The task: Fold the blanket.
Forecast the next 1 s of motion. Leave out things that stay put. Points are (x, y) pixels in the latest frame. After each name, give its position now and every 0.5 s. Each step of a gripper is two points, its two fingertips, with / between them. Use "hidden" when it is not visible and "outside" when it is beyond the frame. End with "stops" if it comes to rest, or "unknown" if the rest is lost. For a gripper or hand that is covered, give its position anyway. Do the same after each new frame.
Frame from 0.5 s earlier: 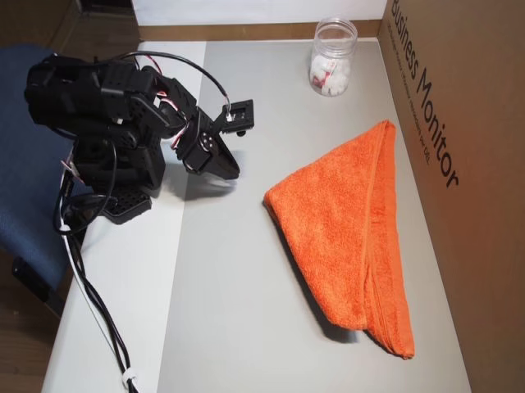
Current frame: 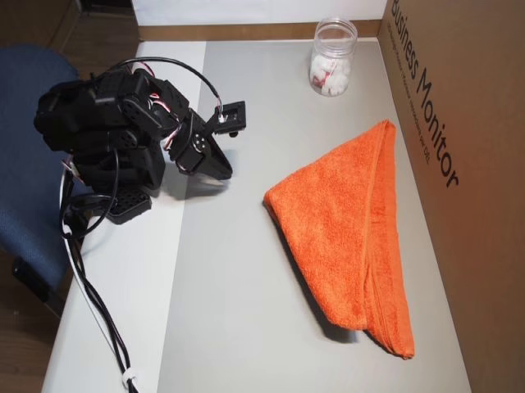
black robot gripper: (231, 176)/(230, 177) (217, 183)/(217, 183) (208, 188)/(208, 188)

